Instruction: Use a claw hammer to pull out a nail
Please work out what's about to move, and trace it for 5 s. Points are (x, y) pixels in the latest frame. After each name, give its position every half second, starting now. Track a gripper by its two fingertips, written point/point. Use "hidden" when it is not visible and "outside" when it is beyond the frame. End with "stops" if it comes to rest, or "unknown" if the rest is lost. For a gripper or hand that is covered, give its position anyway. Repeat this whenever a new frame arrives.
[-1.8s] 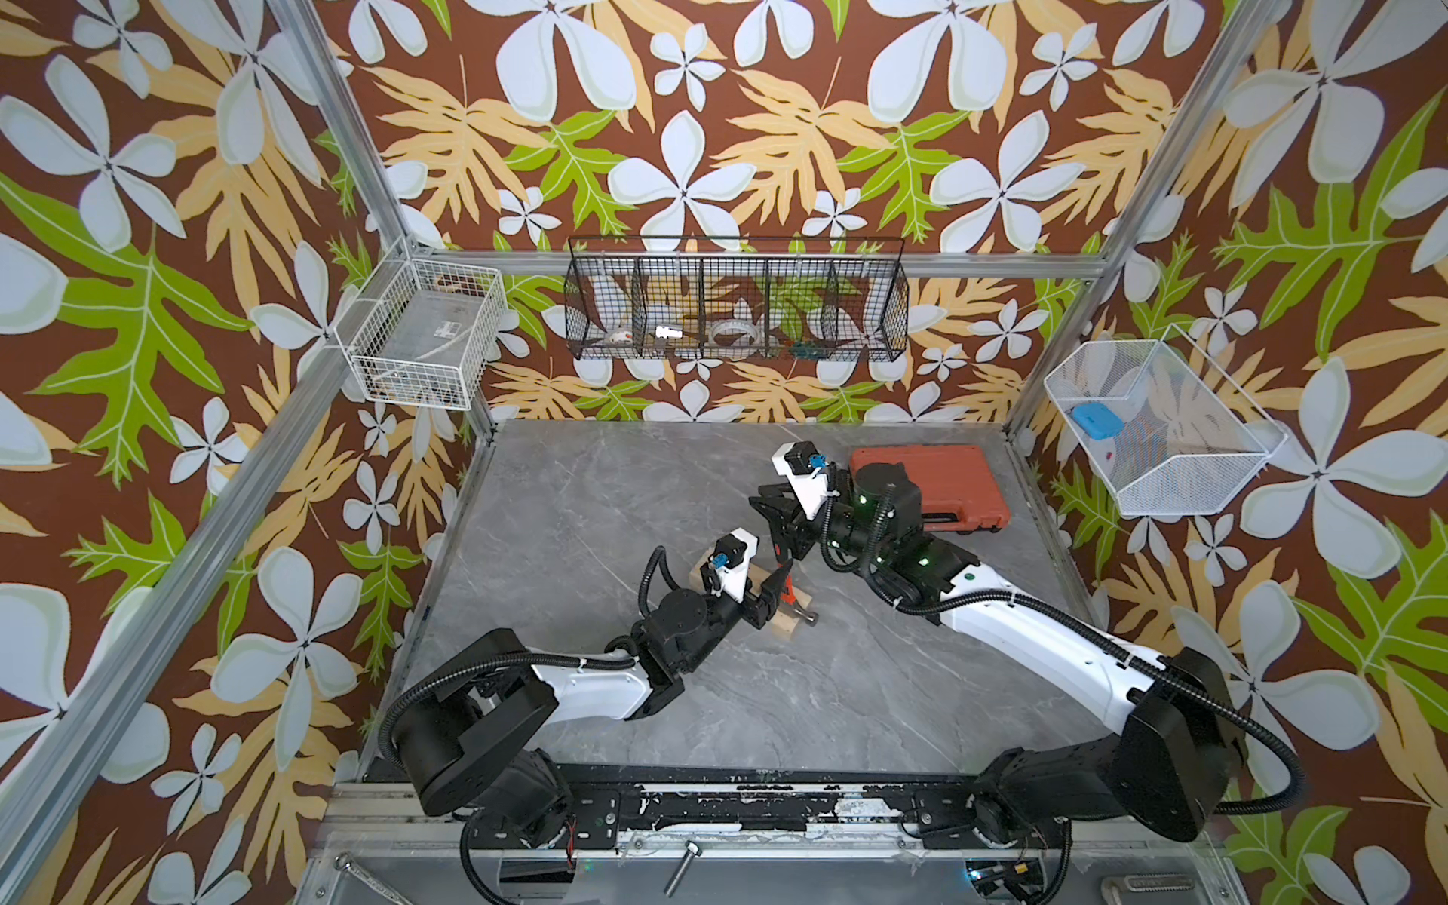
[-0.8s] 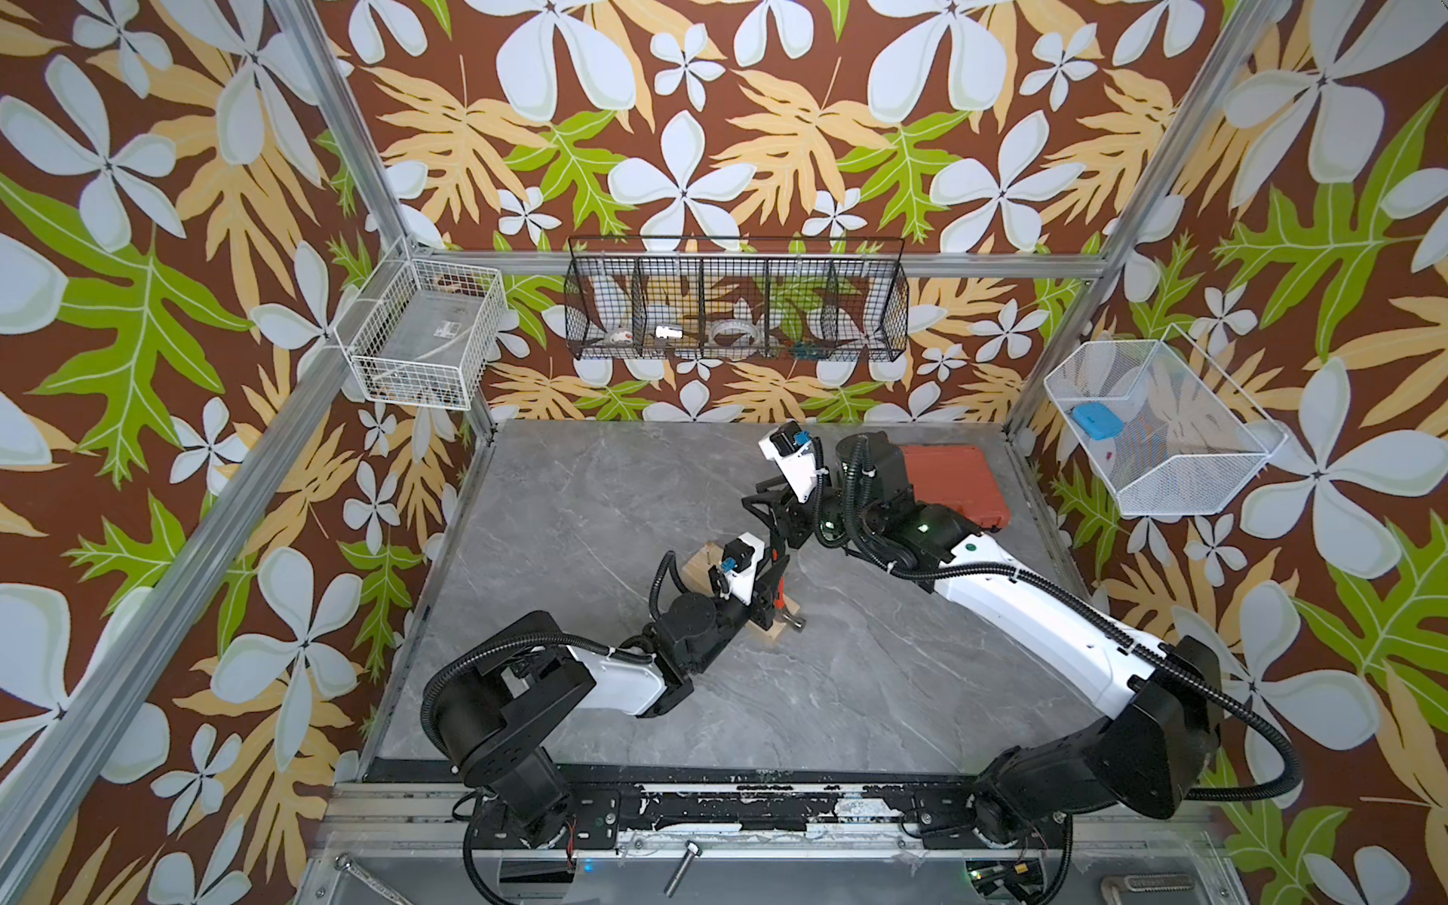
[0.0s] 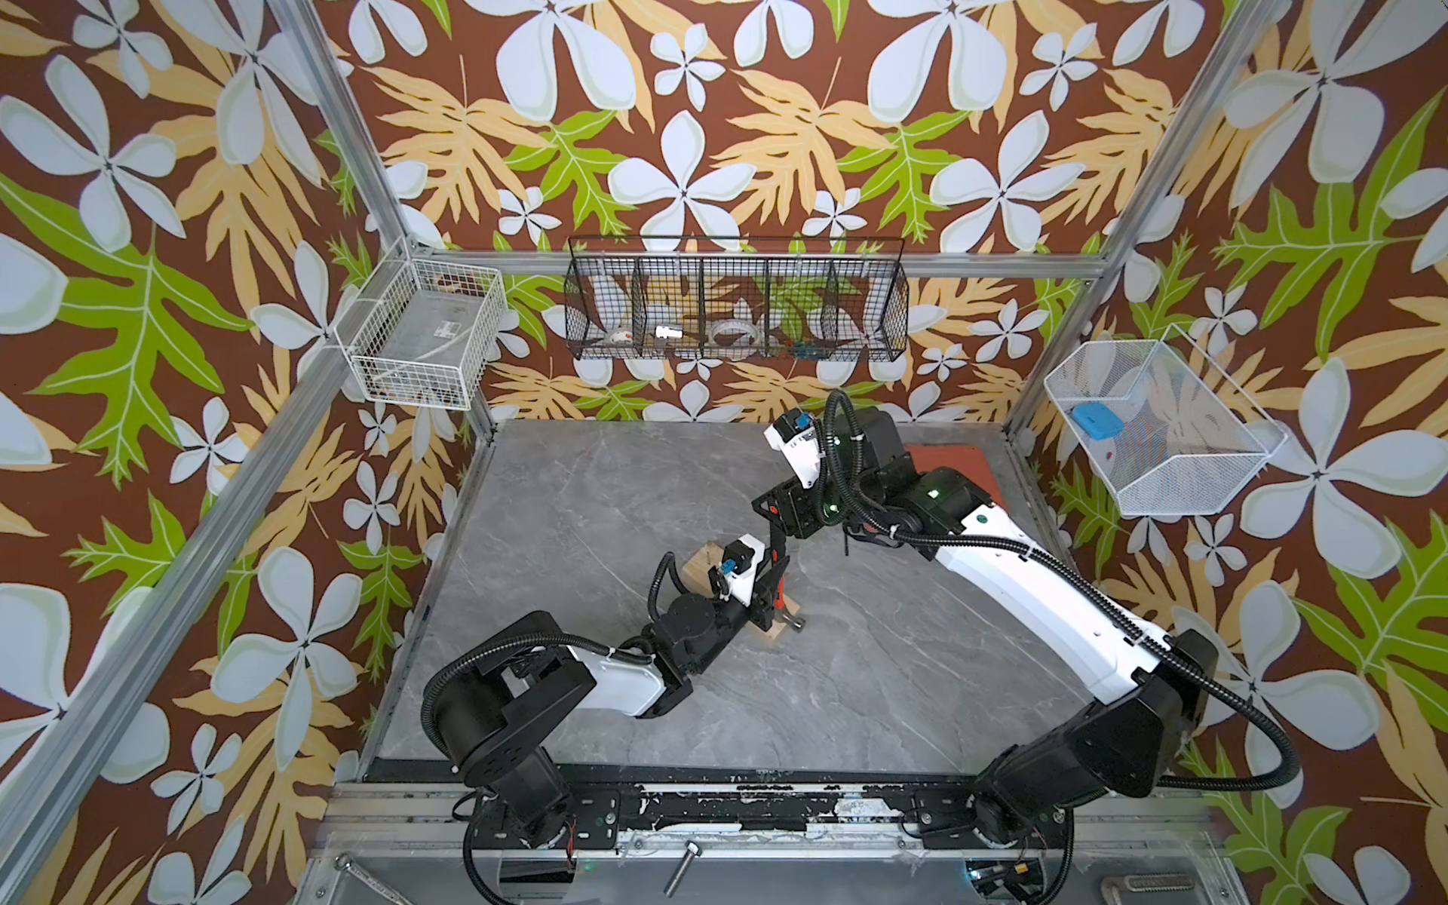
robot's left gripper: (774, 548)/(786, 556) (774, 548)/(786, 556) (774, 548)/(786, 556) (759, 546)/(787, 564) (718, 546)/(756, 559) (652, 574)/(686, 564) stops
robot's right gripper: (754, 507)/(774, 496) (755, 516)/(775, 502) (761, 518)/(775, 507) (763, 519)/(771, 511) (766, 521)/(774, 513) (767, 525)/(776, 516) (770, 531)/(779, 523) (771, 534)/(780, 526) (775, 543)/(784, 534) (781, 549)/(790, 540) (790, 556)/(799, 547)

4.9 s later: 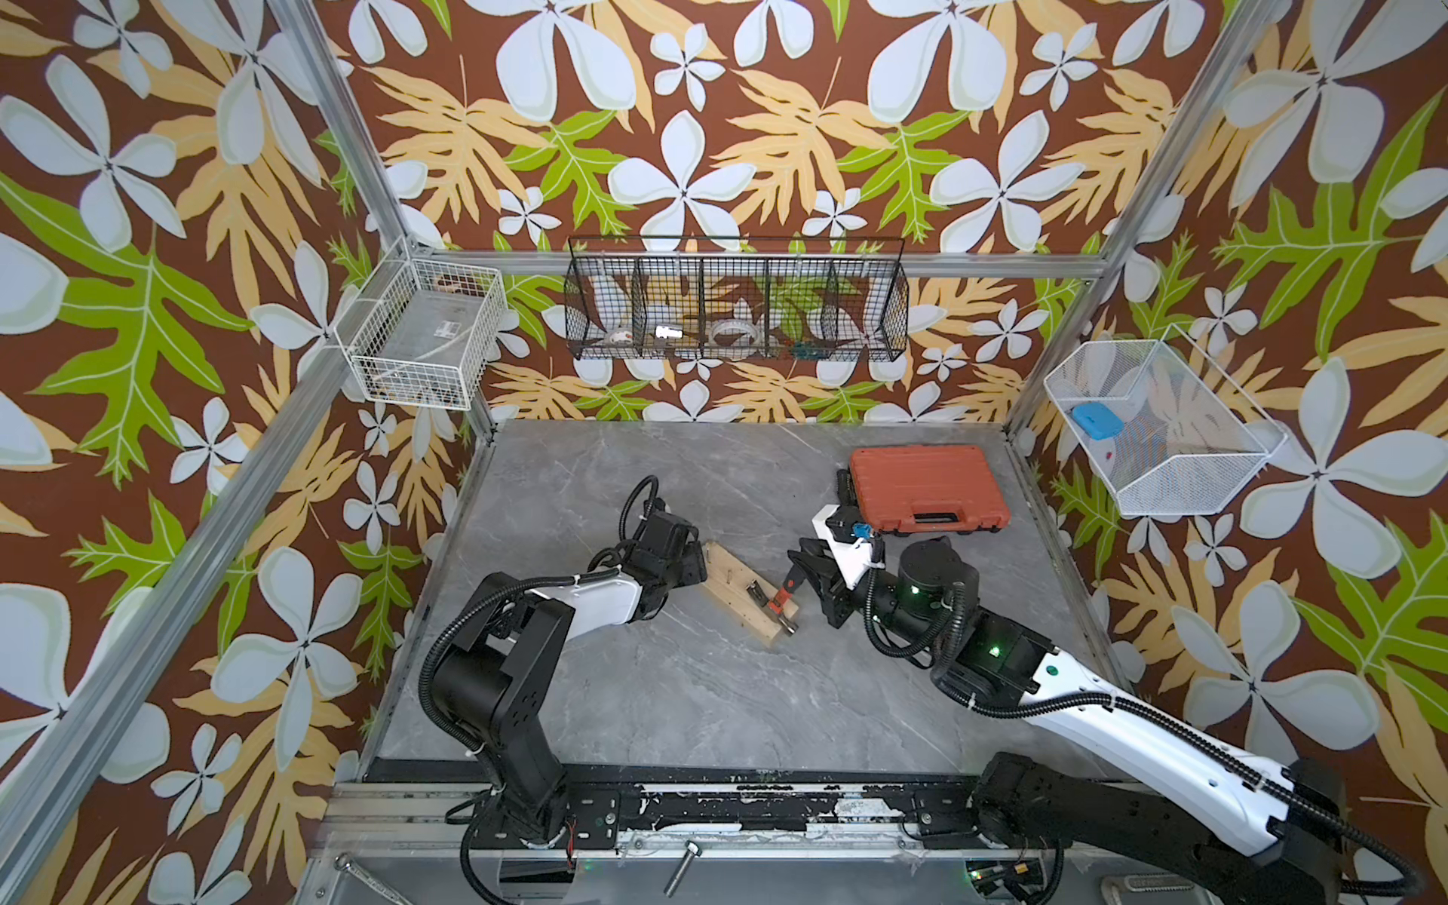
robot's left gripper: (662, 571)/(697, 564) (663, 569)/(698, 562) (665, 569)/(700, 562) (667, 570)/(702, 563) (667, 571)/(702, 563) (668, 571)/(702, 564) (668, 571)/(702, 564) (669, 571)/(702, 563) (666, 574)/(700, 568) (664, 554)/(696, 555) (713, 587)/(733, 606)
robot's right gripper: (788, 555)/(797, 546) (793, 561)/(802, 552) (796, 566)/(806, 557) (803, 571)/(812, 562) (805, 574)/(814, 564) (811, 580)/(820, 570) (821, 589)/(829, 579) (833, 593)/(842, 583) (847, 565)/(857, 555) (833, 533)/(843, 524) (835, 520)/(845, 511)

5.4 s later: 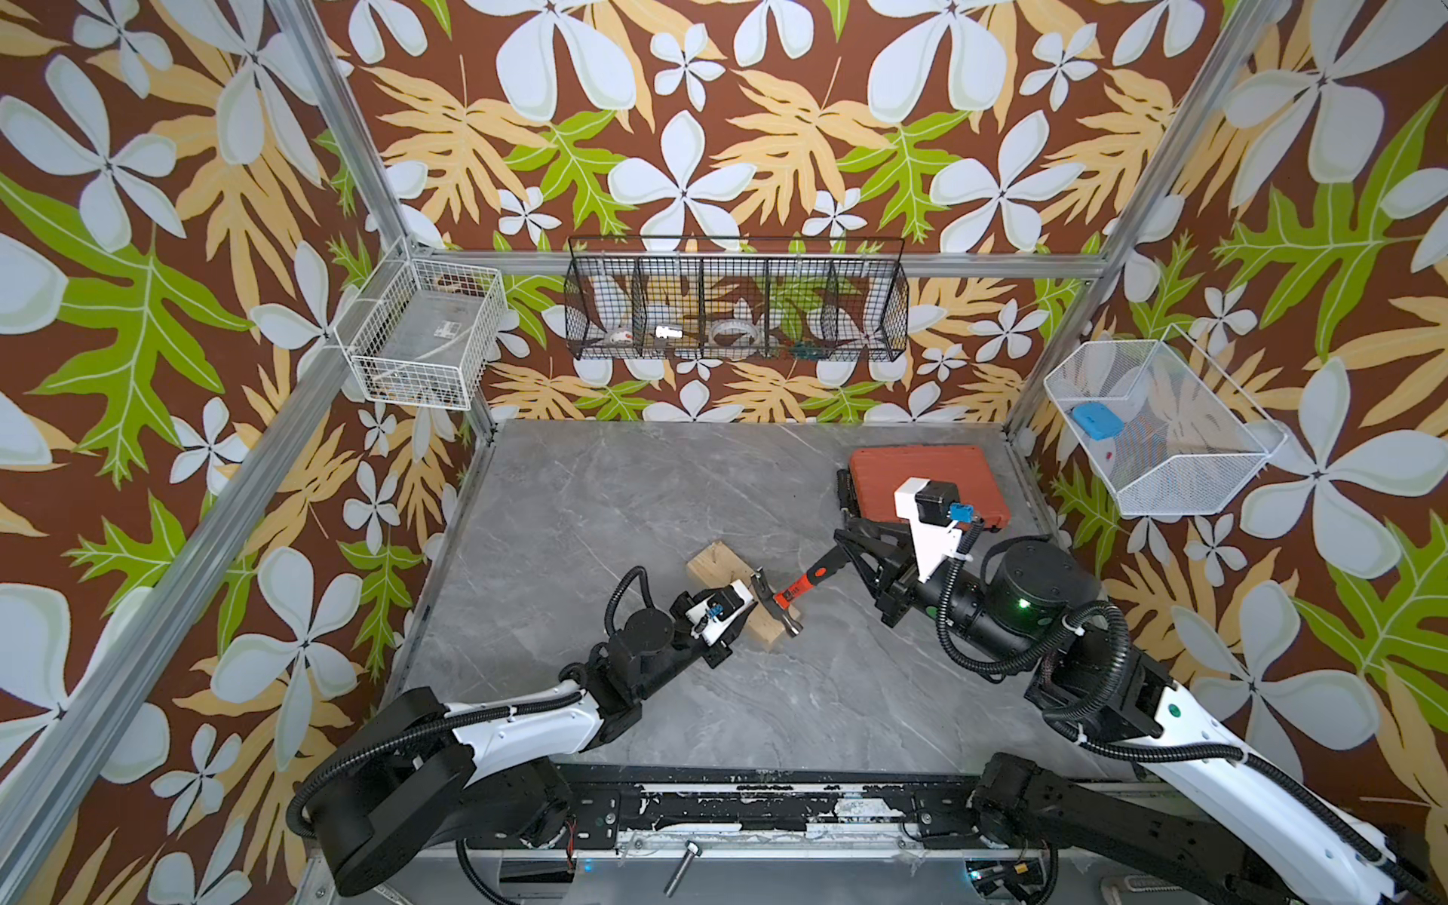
claw hammer with red and black handle: (799, 586) (797, 590) (796, 593) (806, 602) (814, 609) (807, 607) (791, 600) (777, 589) (767, 584) (765, 577) (756, 565)
robot's left gripper: (742, 585)/(756, 602) (741, 584)/(752, 597) (747, 585)/(749, 586) (722, 559)/(724, 561) (679, 550)/(681, 550) (666, 587)/(669, 587) (666, 593)/(675, 592) (665, 561)/(689, 559) (676, 559)/(702, 559) stops
robot's right gripper: (835, 532)/(845, 523) (837, 534)/(847, 525) (835, 538)/(845, 529) (839, 546)/(849, 537) (836, 553)/(846, 544) (813, 549)/(823, 541) (790, 543)/(800, 535) (767, 529)/(777, 521) (757, 519)/(767, 511) (751, 512)/(761, 505) (741, 500)/(750, 493)

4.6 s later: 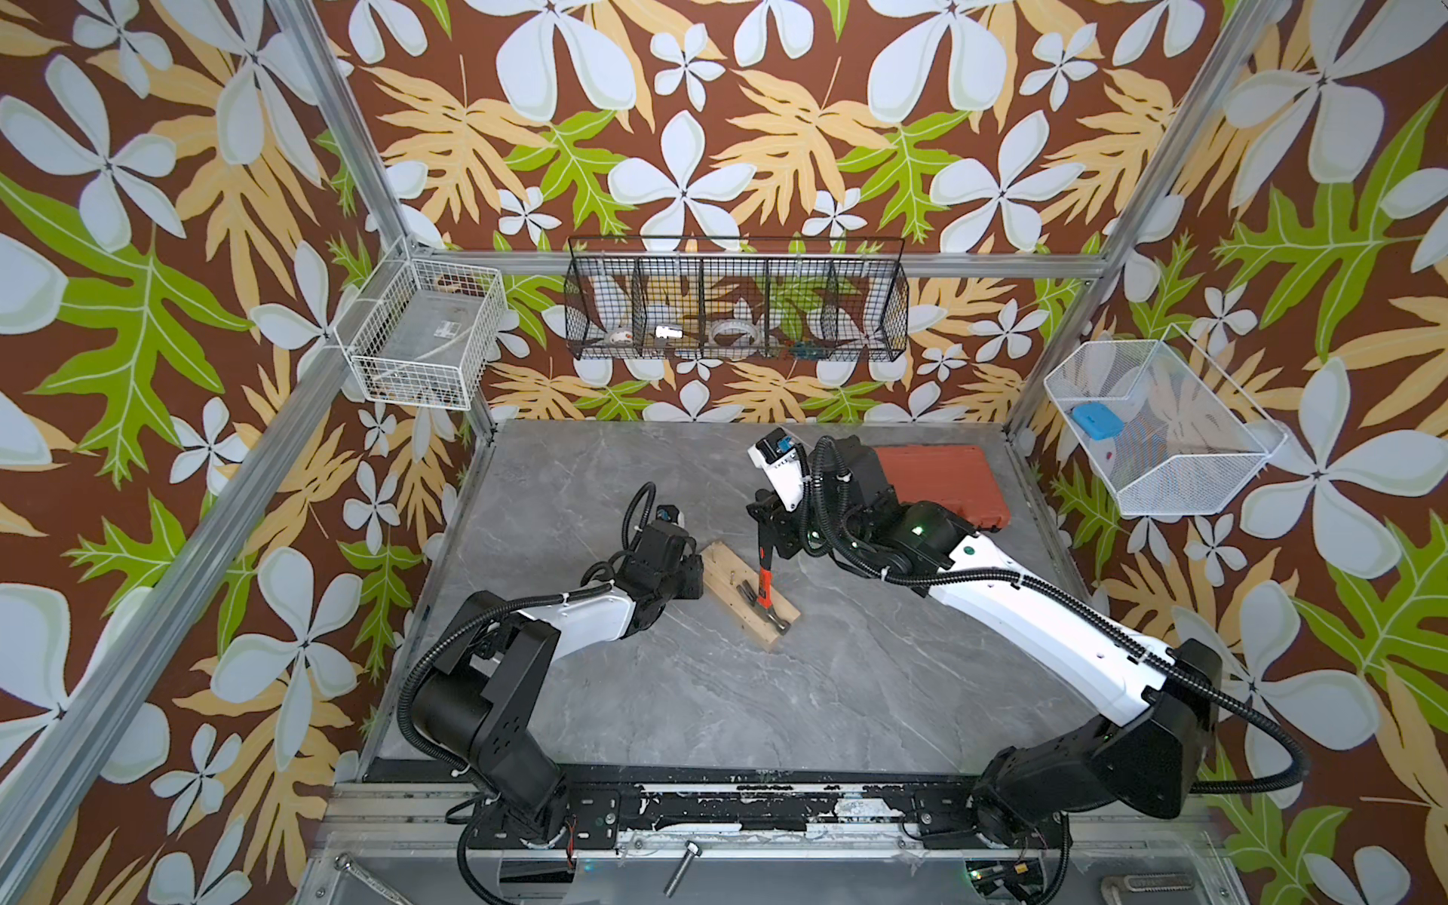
robot's right gripper: (749, 510)/(758, 503) (738, 496)/(747, 490) (734, 492)/(743, 485) (746, 508)/(754, 501) (751, 518)/(760, 510) (755, 522)/(764, 515) (755, 526)/(765, 518) (757, 528)/(766, 519) (760, 530)/(769, 522) (766, 537)/(776, 529) (775, 544)/(785, 535)

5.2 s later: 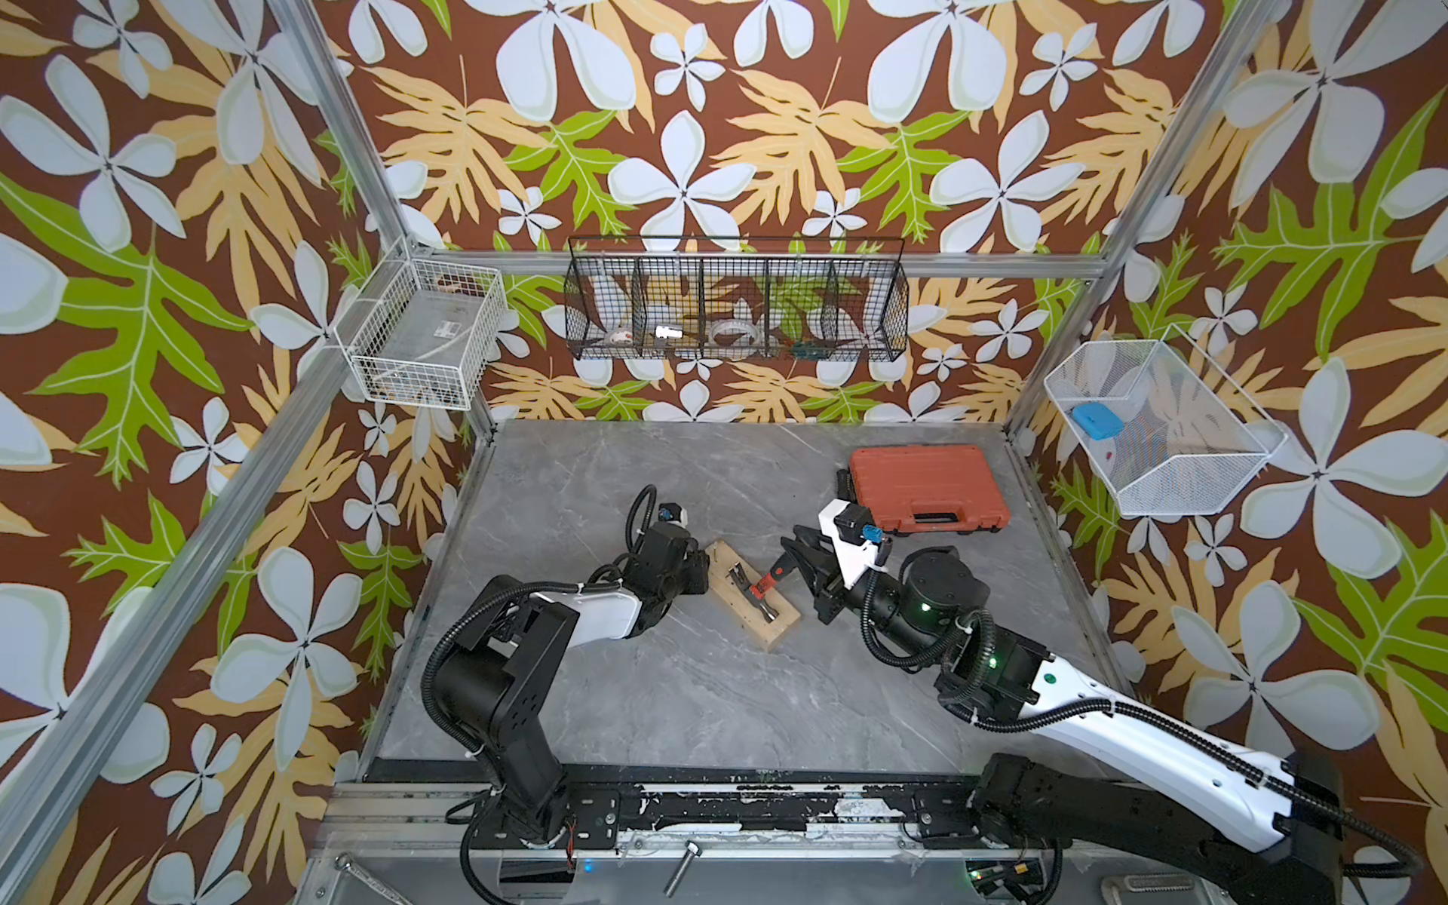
robot's left gripper: (683, 564)/(707, 563) (671, 581)/(695, 582) (679, 586)/(702, 592) (704, 599)/(720, 614) (704, 582)/(722, 597) (708, 585)/(724, 599) (716, 590)/(719, 592) (711, 581)/(713, 583) (686, 556)/(688, 557) (659, 572)/(661, 572) (661, 581)/(664, 581)

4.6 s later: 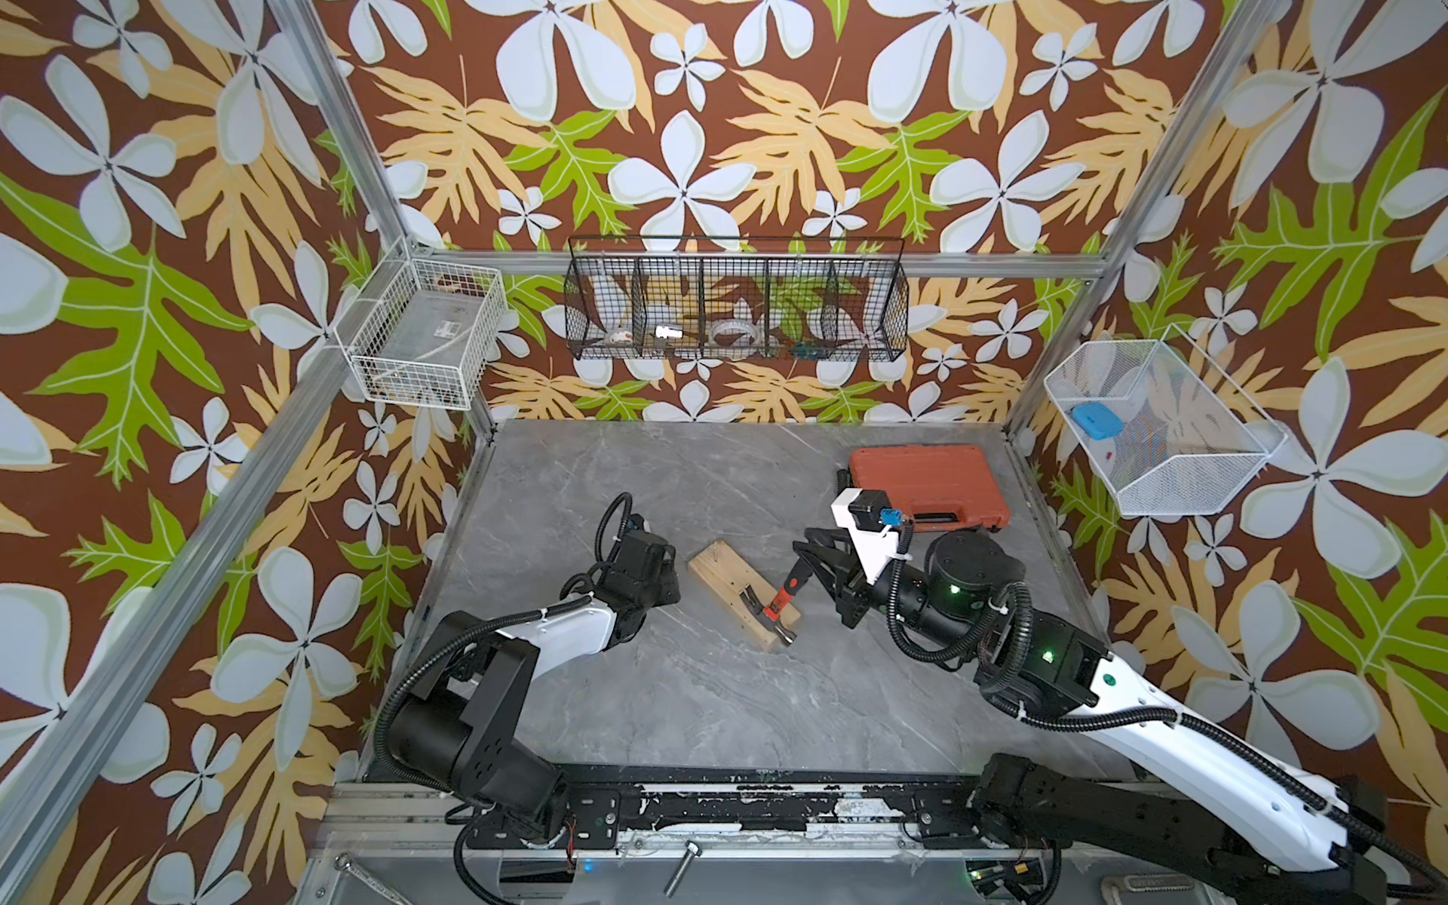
claw hammer with red and black handle: (781, 600) (781, 600) (781, 599) (780, 595) (773, 584) (763, 571) (753, 566) (745, 560) (741, 553) (734, 546) (731, 543)
robot's left gripper: (660, 574)/(663, 574) (661, 583)/(663, 582) (660, 583)/(663, 583) (659, 576)/(667, 574) (666, 559)/(677, 557) (668, 563)/(693, 558) stops
robot's right gripper: (794, 545)/(803, 535) (793, 545)/(802, 535) (789, 545)/(798, 535) (788, 543)/(798, 533) (774, 523)/(784, 515) (749, 503)/(759, 495) (734, 505)/(744, 497) (727, 495)/(736, 488) (719, 492)/(729, 484) (709, 480)/(718, 473) (708, 476)/(717, 469)

